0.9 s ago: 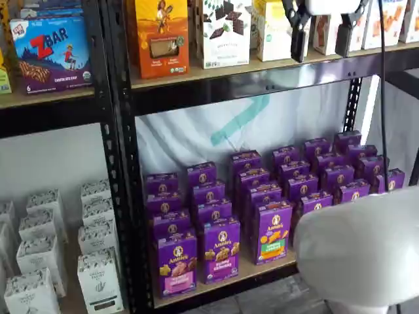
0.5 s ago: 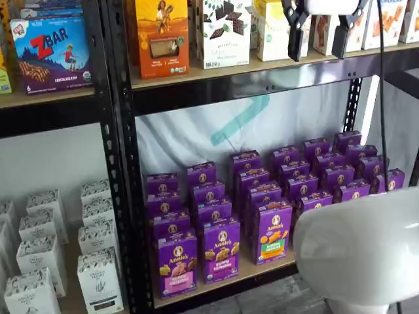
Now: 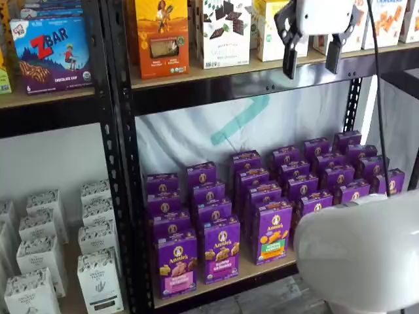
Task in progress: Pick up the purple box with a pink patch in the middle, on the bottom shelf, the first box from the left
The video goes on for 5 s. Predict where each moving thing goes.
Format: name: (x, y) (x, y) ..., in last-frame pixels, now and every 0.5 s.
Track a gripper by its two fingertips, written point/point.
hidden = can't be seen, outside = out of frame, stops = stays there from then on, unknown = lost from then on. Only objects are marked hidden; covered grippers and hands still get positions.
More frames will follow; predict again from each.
white two-finger robot gripper: (290, 78)/(333, 73) (278, 111)/(318, 107) (265, 150)/(303, 145) (257, 183)/(291, 176) (244, 208)/(277, 202) (231, 234)/(264, 227) (219, 253)/(252, 245) (205, 261)/(238, 253) (195, 260)/(226, 253) (187, 256)/(217, 250) (182, 254)/(211, 247)

